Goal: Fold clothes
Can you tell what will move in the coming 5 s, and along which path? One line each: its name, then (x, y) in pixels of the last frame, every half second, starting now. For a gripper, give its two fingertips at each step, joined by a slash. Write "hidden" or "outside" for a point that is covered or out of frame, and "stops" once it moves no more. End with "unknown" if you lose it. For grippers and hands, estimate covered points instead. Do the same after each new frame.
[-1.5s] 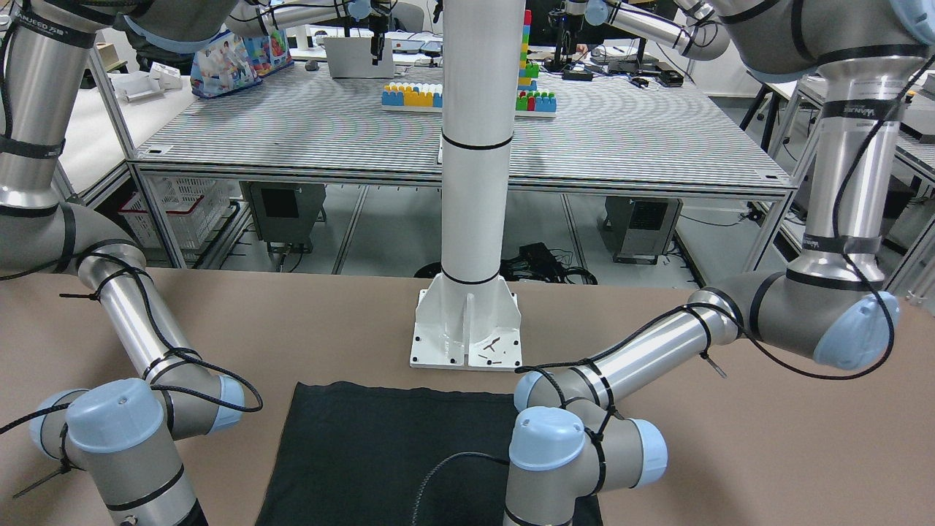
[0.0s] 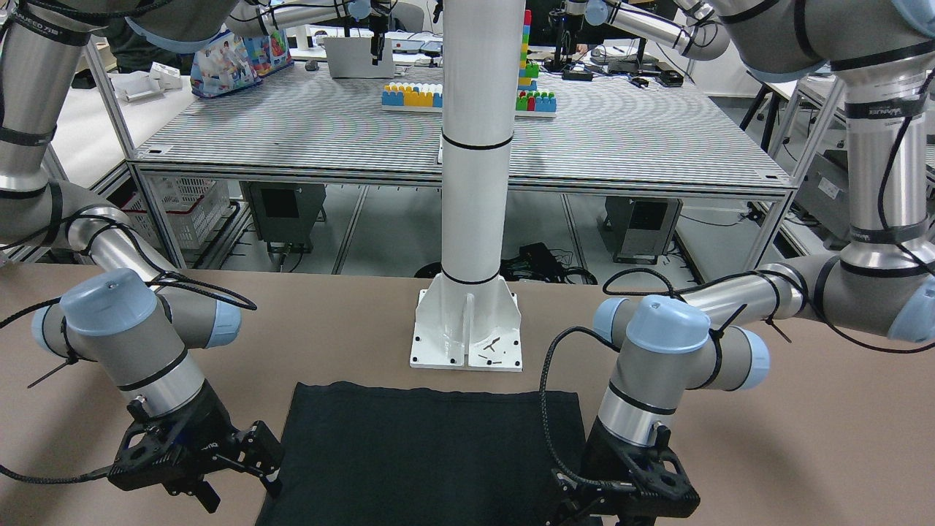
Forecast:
left gripper: (278, 491)/(213, 508) (286, 460)/(233, 474) (269, 437)/(222, 449) (260, 422)/(216, 434) (263, 408)/(224, 420) (269, 405)/(231, 417) stops
right gripper: outside (527, 468)/(580, 484) (503, 469)/(560, 491) outside outside outside outside outside outside outside outside

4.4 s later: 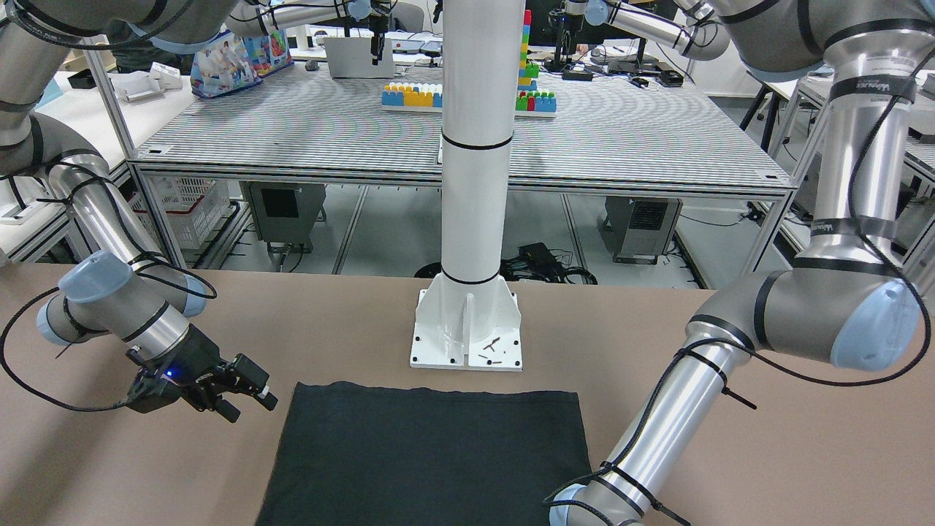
left gripper: (273, 408)/(235, 419) (272, 409)/(234, 420) (271, 410)/(233, 421) (270, 411)/(232, 422) (269, 411)/(231, 423) (269, 411)/(231, 424) (268, 412)/(230, 425) (267, 413)/(230, 426) (275, 410)/(237, 423) (287, 404)/(249, 418) (304, 396)/(266, 408)

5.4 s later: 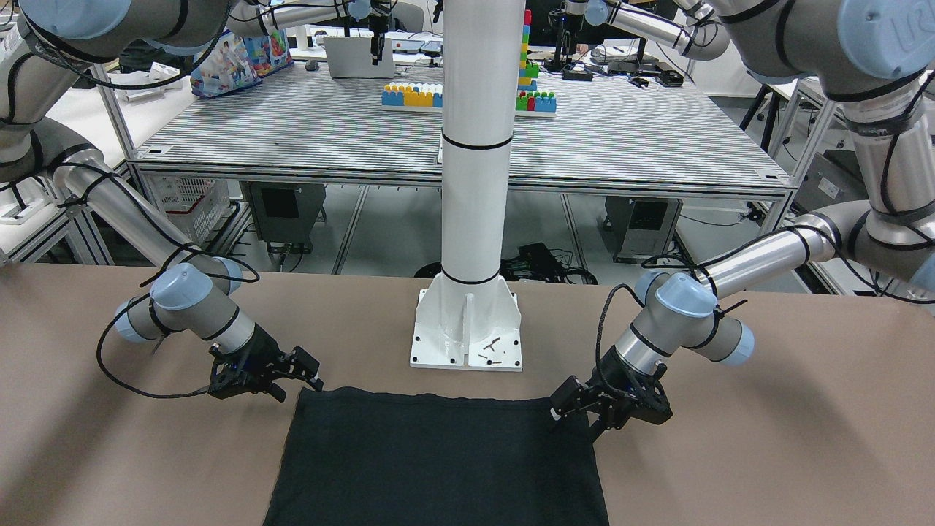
black T-shirt: (438, 469) (438, 469) (438, 469) (438, 469) (438, 469) (439, 468) (439, 468) (440, 468) (439, 462) (437, 448) (433, 427)
left gripper: (320, 389)/(282, 399) (323, 389)/(289, 399) (316, 392)/(304, 396) (318, 391)/(314, 392) (324, 387)/(320, 389) (327, 386)/(322, 387) (329, 384)/(324, 385) (331, 382)/(326, 384) (331, 366)/(326, 368) (325, 334)/(321, 337) (312, 308)/(309, 312)
right gripper: (554, 419)/(590, 440) (548, 419)/(587, 437) (547, 422)/(587, 437) (550, 419)/(589, 434) (555, 414)/(592, 430) (559, 407)/(588, 421) (562, 400)/(585, 413) (566, 394)/(579, 402) (566, 378)/(570, 381) (561, 346)/(565, 349) (562, 312)/(565, 316)

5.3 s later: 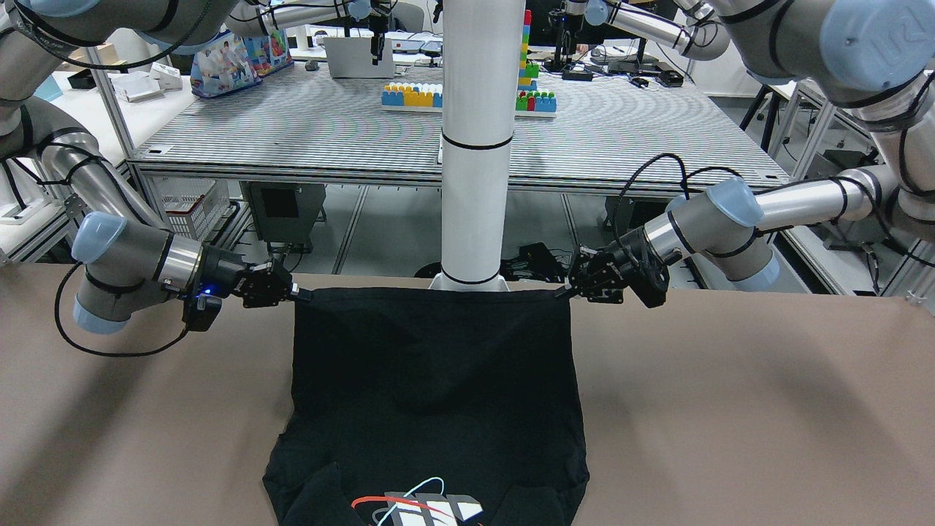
black T-shirt: (431, 415) (426, 454) (424, 470) (422, 481) (421, 487) (420, 490) (419, 494) stops
left gripper: (304, 292)/(301, 297) (253, 363)/(249, 367) (238, 401)/(233, 407) (228, 438)/(223, 444) (225, 457)/(219, 463) outside outside outside outside outside outside
right gripper: (562, 291)/(565, 295) (548, 363)/(552, 367) (549, 418)/(554, 422) (572, 468)/(578, 471) (592, 494)/(598, 497) outside outside outside outside outside outside

